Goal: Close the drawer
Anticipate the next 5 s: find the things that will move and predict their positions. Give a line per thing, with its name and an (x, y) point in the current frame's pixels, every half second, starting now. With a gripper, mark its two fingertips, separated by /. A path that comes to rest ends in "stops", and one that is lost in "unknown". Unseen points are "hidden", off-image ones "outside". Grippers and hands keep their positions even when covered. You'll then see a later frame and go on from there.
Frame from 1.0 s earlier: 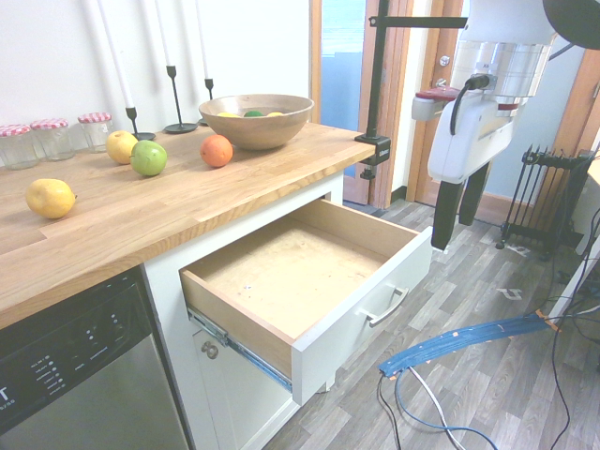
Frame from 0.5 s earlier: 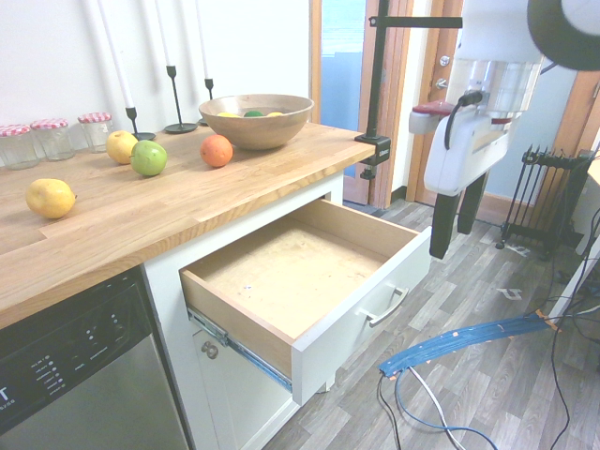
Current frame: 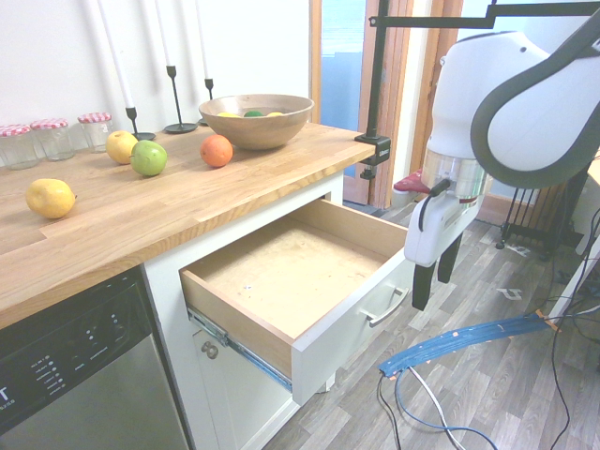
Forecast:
white wooden drawer: (302, 286) (302, 286) (302, 286) (302, 286) (302, 286) (302, 286) (302, 286) (297, 283) (277, 272) (257, 261) (237, 251)
gripper: (440, 276)/(421, 300) (432, 303)/(415, 328) (417, 315)/(401, 340) (415, 316)/(399, 340) (412, 316)/(397, 338) (408, 321)/(401, 331) (404, 325)/(404, 325) (394, 316)/(394, 316) (366, 296)/(366, 296) (331, 280)/(331, 280) (299, 272)/(299, 272)

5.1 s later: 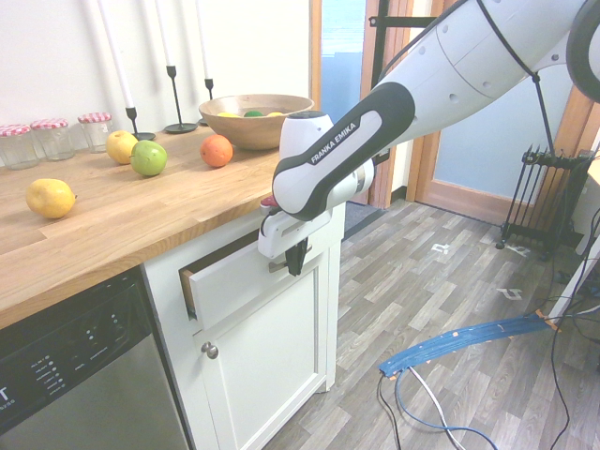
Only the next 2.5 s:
gripper: (295, 270)/(295, 270) (289, 265)/(289, 265) (292, 267)/(292, 267) (320, 271)/(320, 271) (357, 266)/(357, 266) (392, 272)/(392, 272)

